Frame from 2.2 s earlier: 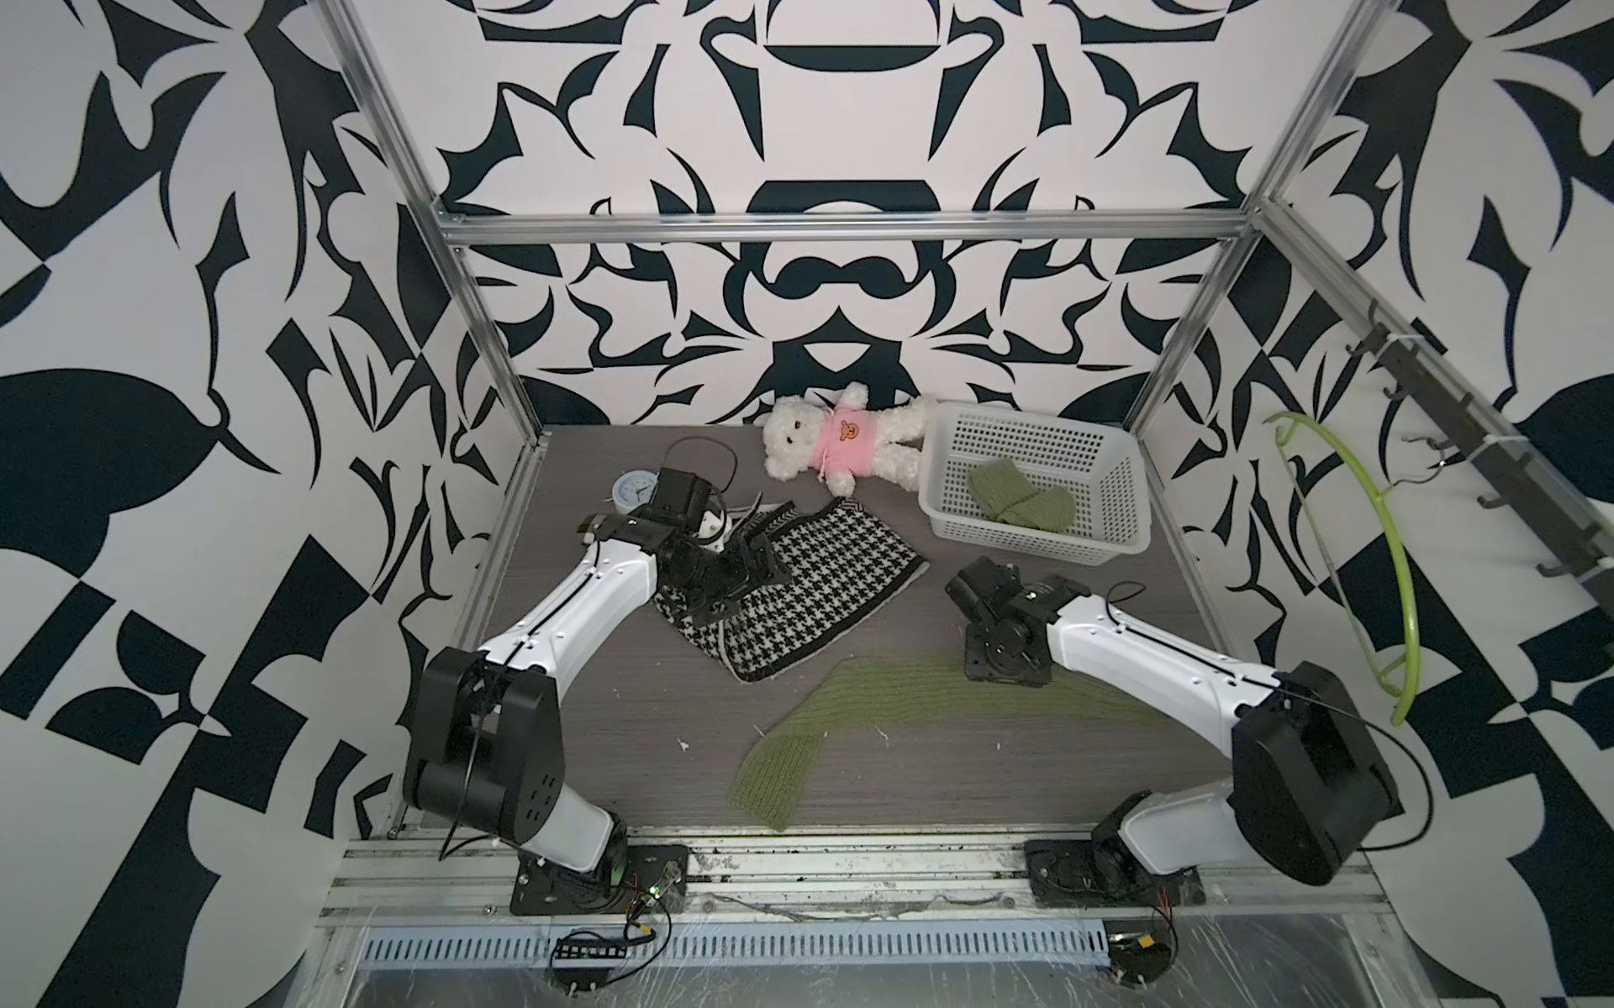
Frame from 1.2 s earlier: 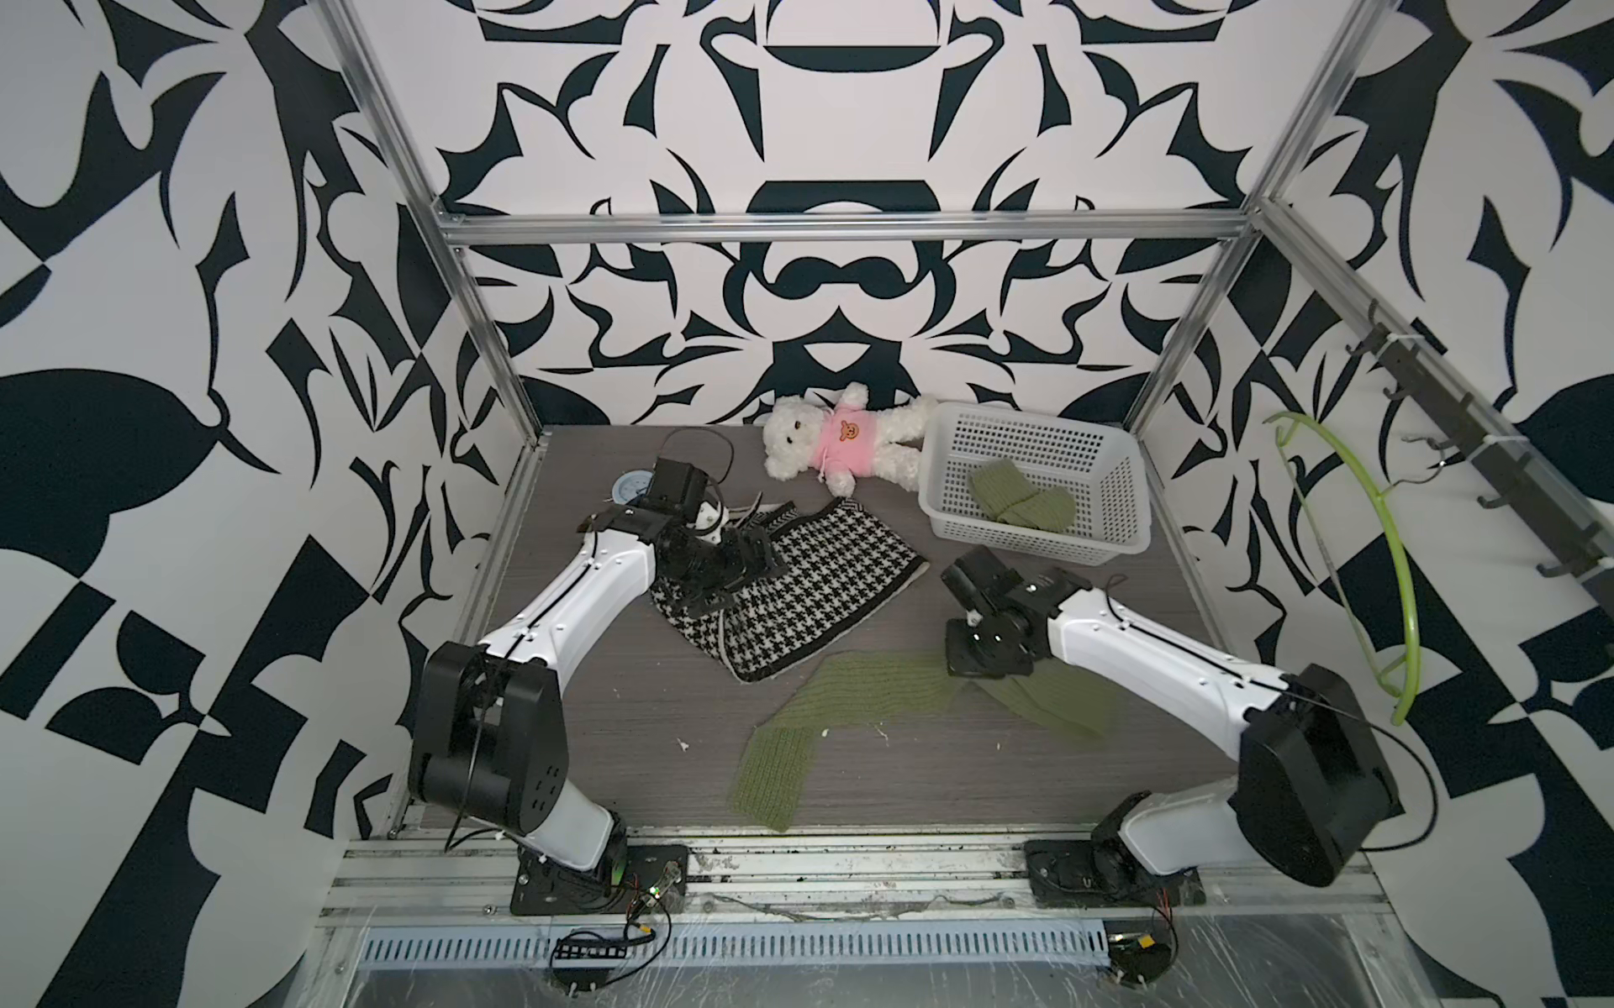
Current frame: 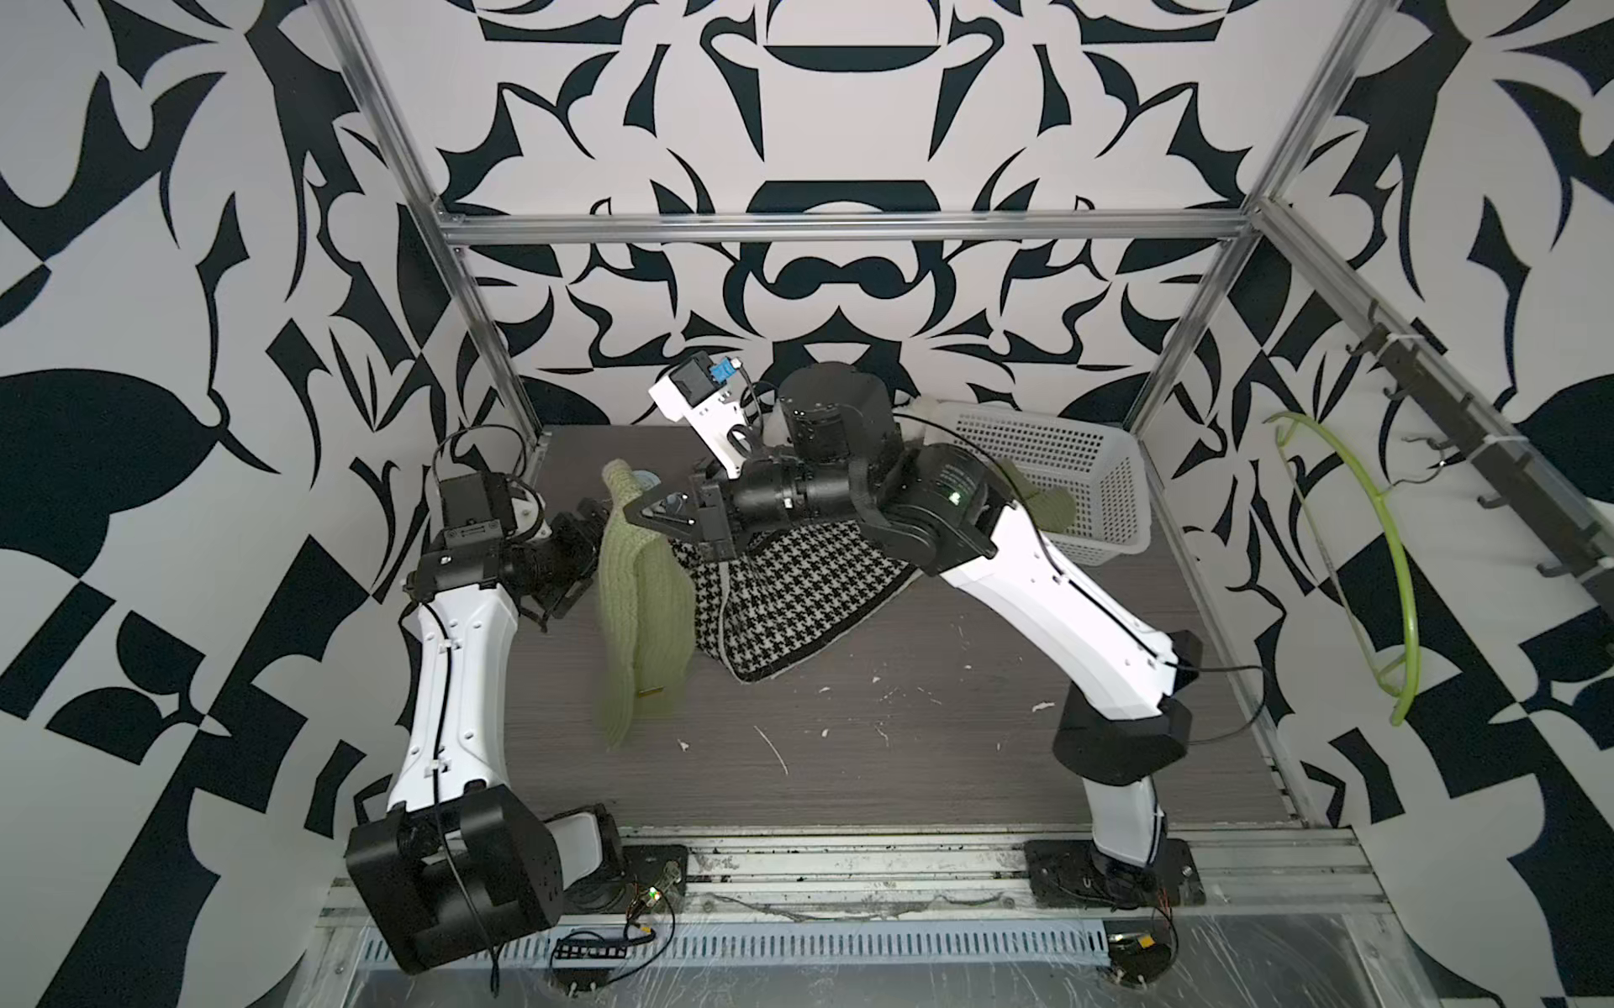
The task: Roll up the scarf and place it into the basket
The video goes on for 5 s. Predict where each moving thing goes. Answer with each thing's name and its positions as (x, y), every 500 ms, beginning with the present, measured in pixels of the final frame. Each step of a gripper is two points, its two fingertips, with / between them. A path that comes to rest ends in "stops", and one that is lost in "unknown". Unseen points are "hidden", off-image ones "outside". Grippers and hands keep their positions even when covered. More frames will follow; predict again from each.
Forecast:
green knitted scarf: (646, 605) (741, 689) (857, 746) (857, 749) (860, 754) (873, 748) (892, 734) (919, 724) (930, 706) (945, 690) (965, 688)
robot's left gripper: (591, 577)/(630, 528) (595, 583)/(633, 532) (685, 625)/(735, 591) (584, 649)/(624, 595) (582, 645)/(619, 590) (626, 647)/(671, 600) (714, 690)/(762, 652) (759, 730)/(809, 695) (753, 710)/(807, 678) (751, 710)/(806, 679) (762, 718)/(816, 688)
robot's right gripper: (628, 511)/(628, 511) (924, 643)/(924, 643) (984, 675)/(1019, 679) (740, 783)/(764, 760) (703, 800)/(725, 771) (764, 758)/(765, 758) (866, 708)/(866, 708) (946, 702)/(946, 701) (963, 609)/(963, 609) (1090, 511)/(1090, 510) (1171, 483)/(1171, 483)

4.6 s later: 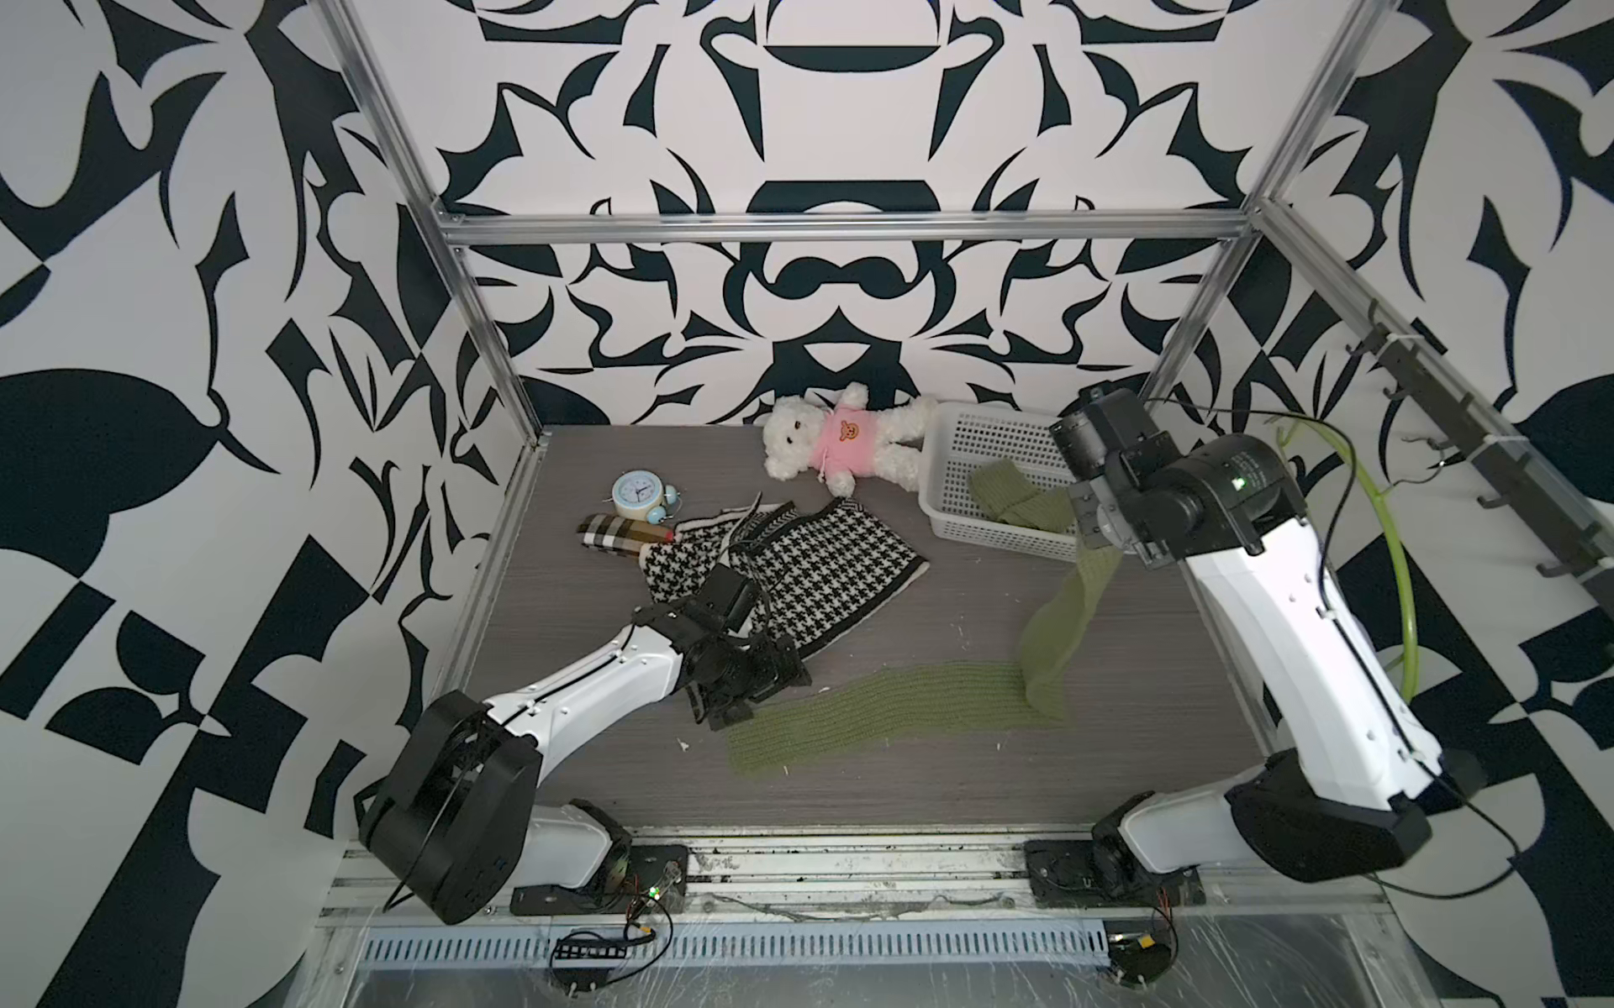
green knitted scarf: (951, 688) (968, 688) (942, 688) (914, 688) (884, 693) (870, 702) (860, 713) stops
robot's left gripper: (754, 711)/(808, 680) (765, 720)/(818, 689) (753, 697)/(809, 673) (680, 637)/(732, 603) (648, 649)/(698, 611) (651, 652)/(701, 613) (652, 654)/(701, 614) (663, 647)/(709, 606) (752, 667)/(795, 631) (752, 653)/(793, 615) (784, 635)/(823, 598)
robot's right gripper: (1122, 496)/(1122, 496) (1163, 483)/(1164, 483) (1077, 506)/(1077, 506) (880, 560)/(880, 560) (776, 638)/(776, 638) (778, 675)/(778, 675) (735, 732)/(735, 732) (717, 719)/(734, 698) (816, 729)/(830, 710) (814, 706)/(824, 688) (822, 716)/(838, 699)

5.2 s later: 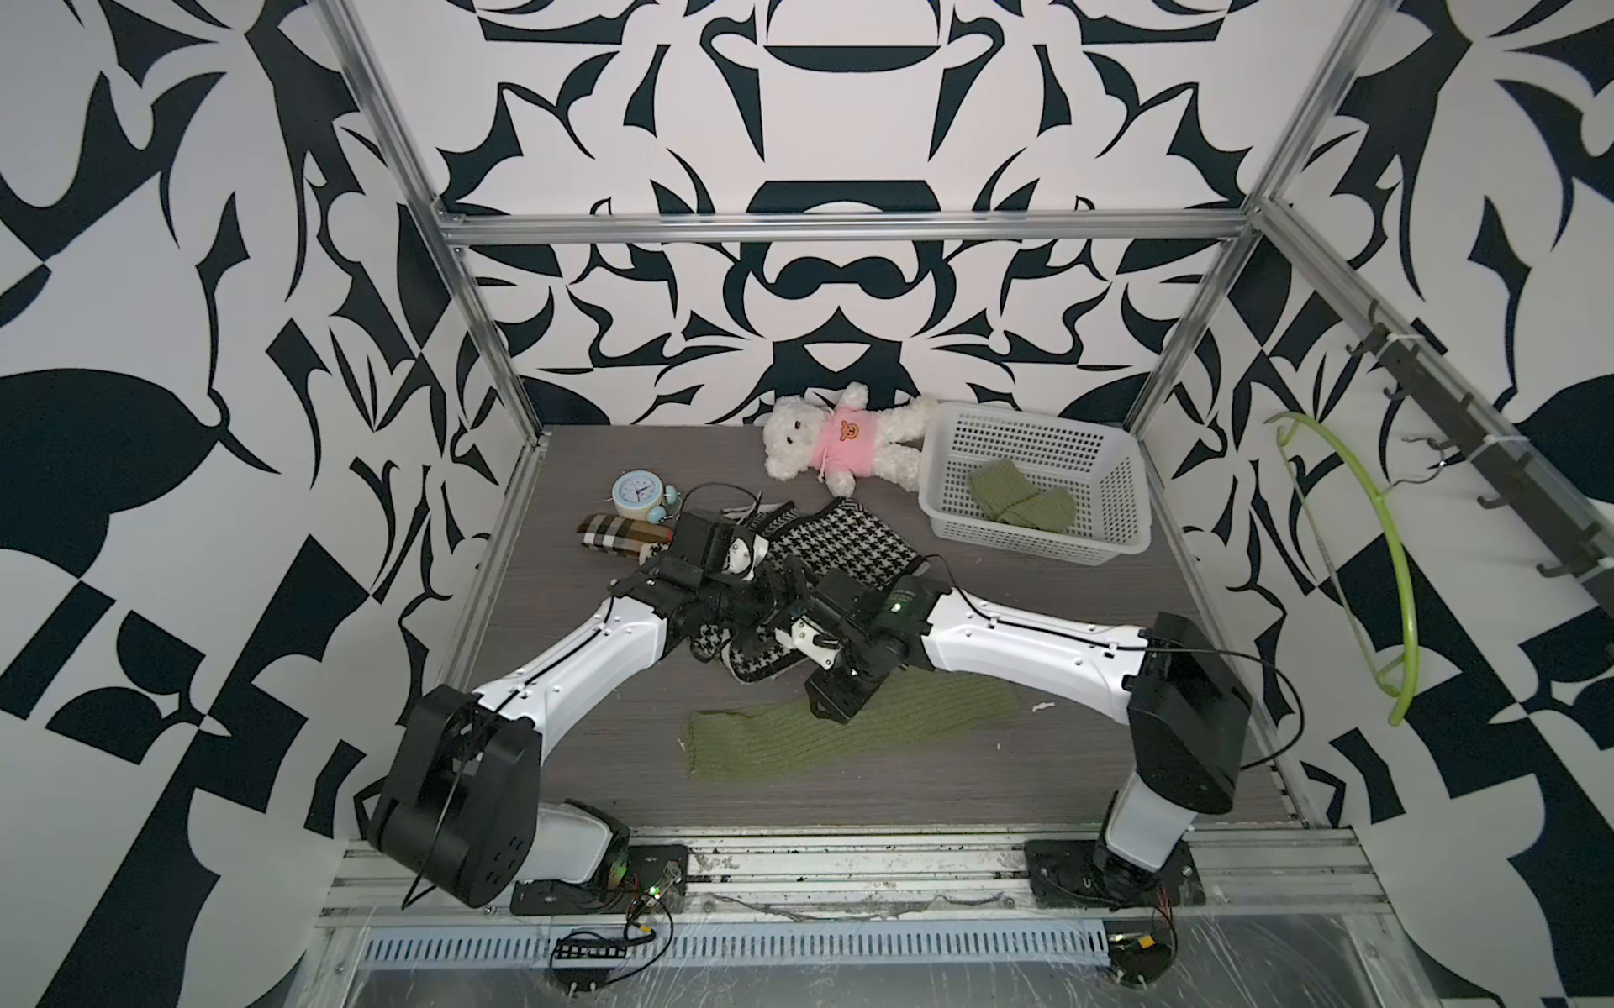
green knitted scarf: (855, 716) (855, 716) (855, 716) (876, 705) (877, 702) (873, 701) (876, 702) (905, 707) (878, 716) (850, 718) (852, 713)
robot's left gripper: (792, 629)/(829, 591) (727, 604)/(761, 561) (712, 698)/(757, 654) (712, 742)/(757, 694) (714, 694)/(763, 652) (712, 666)/(765, 632) (712, 657)/(766, 625) (716, 632)/(760, 594) (685, 646)/(725, 601) (694, 654)/(734, 610) (763, 727)/(815, 693)
robot's right gripper: (812, 715)/(828, 697) (807, 722)/(822, 701) (889, 690)/(909, 681) (930, 676)/(954, 670) (968, 652)/(1004, 651) (1011, 701)/(1036, 707) (1046, 683)/(1047, 683) (971, 651)/(972, 651) (832, 698)/(832, 697) (788, 740)/(819, 724) (900, 663)/(959, 648)

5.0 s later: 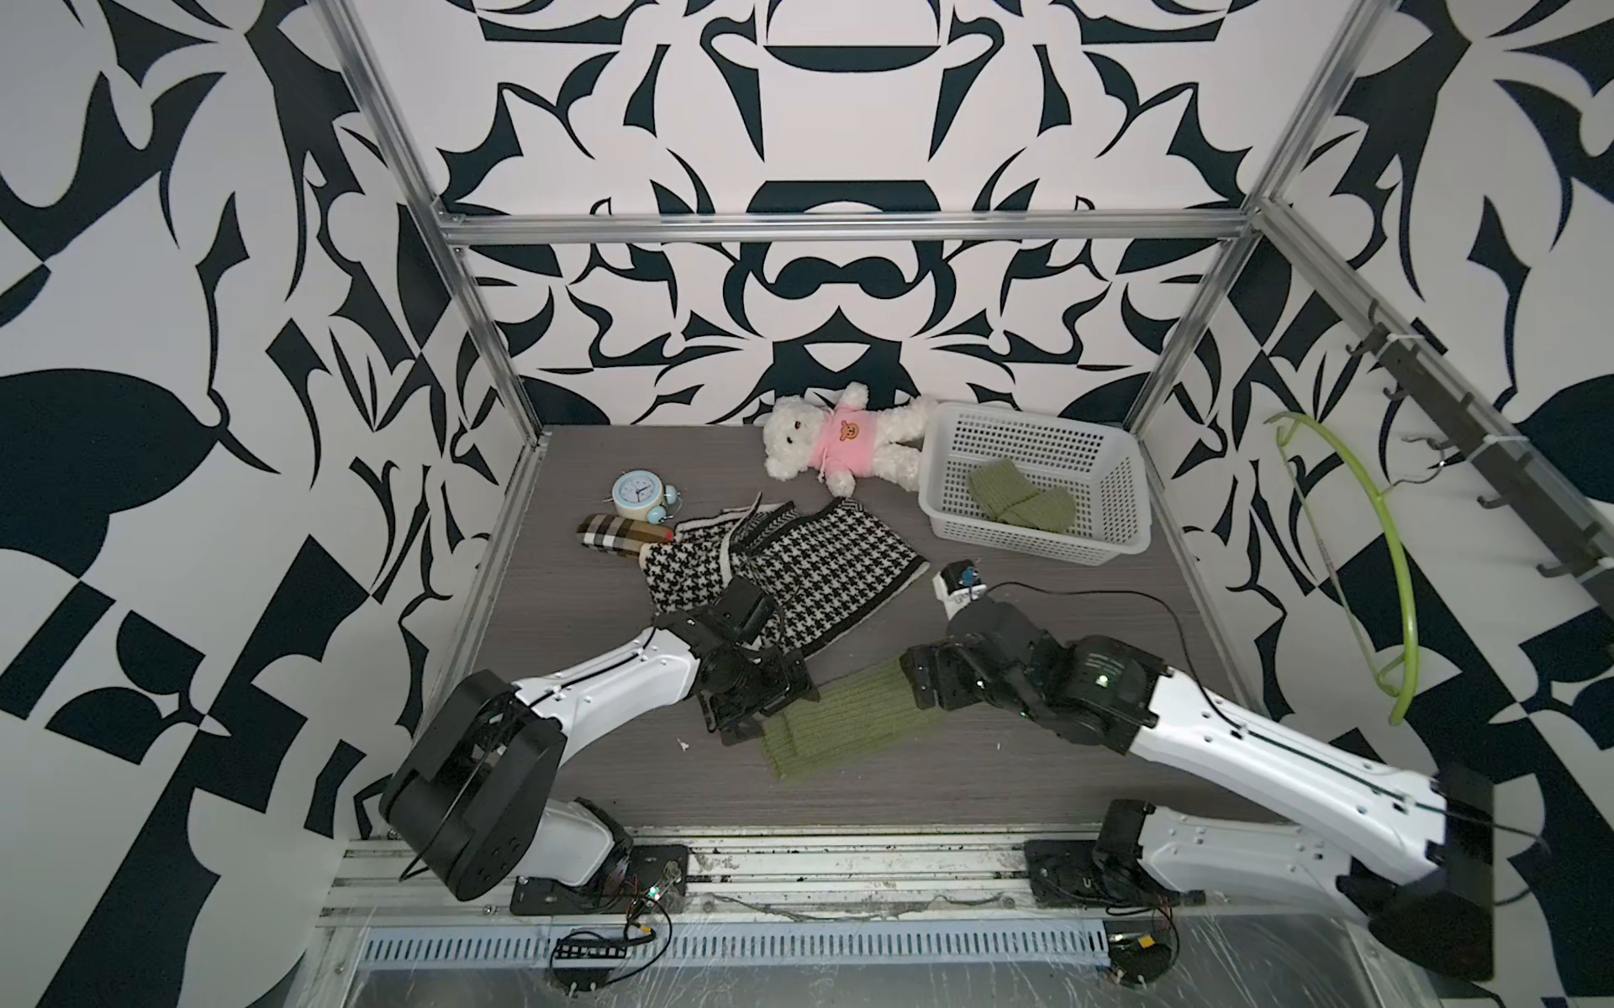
robot's left gripper: (763, 727)/(815, 693) (800, 710)/(825, 694) (843, 675)/(843, 675) (798, 706)/(798, 706) (778, 712)/(803, 696) (804, 745)/(804, 745) (845, 685)/(872, 673) (880, 679)/(893, 674) (886, 712)/(887, 712) (891, 713)/(891, 713) (875, 710)/(883, 707)
robot's right gripper: (900, 663)/(959, 647) (939, 653)/(991, 645) (944, 652)/(996, 646) (933, 663)/(982, 655) (927, 674)/(936, 672) (925, 717)/(925, 717) (920, 698)/(946, 694) (930, 717)/(931, 717) (949, 709)/(950, 709) (910, 711)/(911, 711) (889, 729)/(889, 729)

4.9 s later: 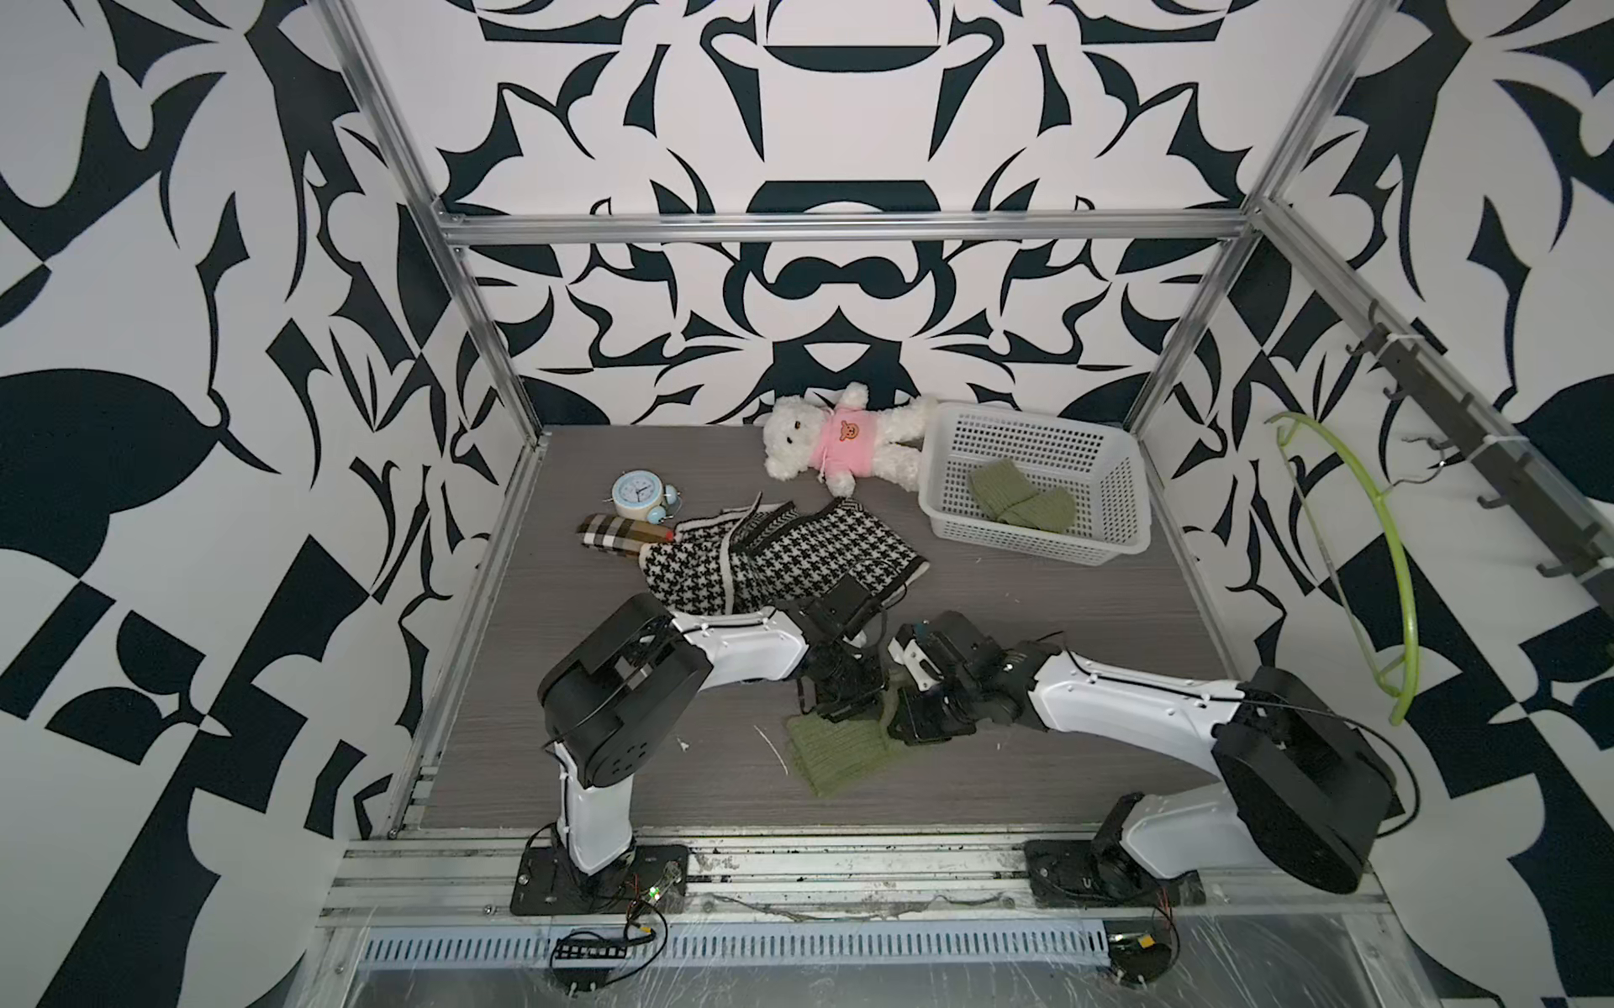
green knitted scarf: (850, 728) (842, 733) (842, 738) (849, 747) (855, 756) (855, 770) (852, 779) (852, 771) (857, 741) (870, 721) (870, 721)
robot's left gripper: (884, 711)/(886, 710) (850, 717)/(855, 715) (877, 697)/(879, 696) (886, 700)/(886, 699) (863, 720)/(863, 720) (865, 735)/(865, 735) (869, 755)/(870, 755) (875, 749)/(876, 749) (852, 723)/(856, 723) (877, 708)/(885, 706) (890, 720)/(893, 719)
robot's right gripper: (891, 731)/(891, 731) (886, 727)/(886, 727) (884, 727)/(884, 727) (884, 726)/(884, 726) (909, 709)/(935, 708) (913, 710)/(937, 708) (889, 748)/(909, 747) (896, 766)/(896, 766) (917, 733)/(918, 733) stops

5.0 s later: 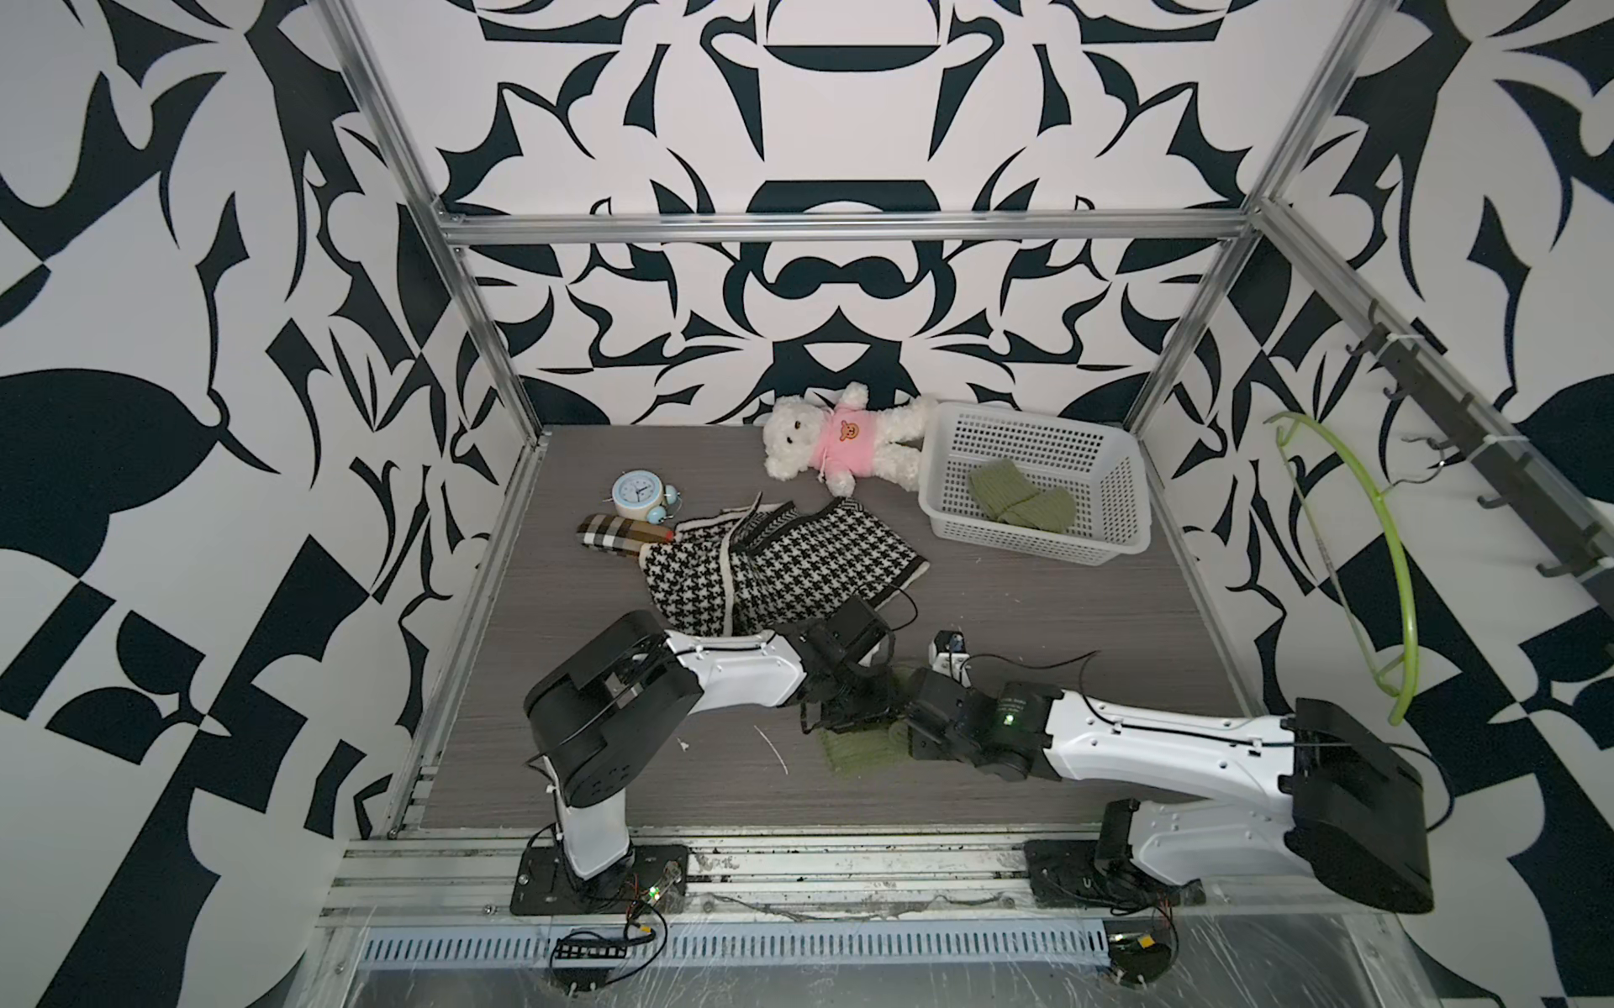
green knitted scarf: (870, 721) (885, 716) (878, 716) (870, 718) (861, 723) (857, 733) (857, 733) (852, 734) (838, 738) (825, 743) (816, 743)
robot's left gripper: (890, 720)/(893, 719) (892, 722)/(893, 721) (891, 723)/(891, 723) (887, 724)/(887, 724) (870, 720)/(873, 719) (824, 703)/(838, 699) (874, 722)/(875, 722) (841, 740)/(841, 740) stops
robot's right gripper: (925, 724)/(925, 724) (961, 701)/(995, 706) (907, 714)/(936, 714) (886, 721)/(906, 721) (883, 726)/(884, 726) (895, 744)/(897, 744) (895, 742)/(896, 742) (891, 734)/(925, 730) (878, 752)/(912, 746) (836, 758)/(866, 752) (831, 780)/(832, 780)

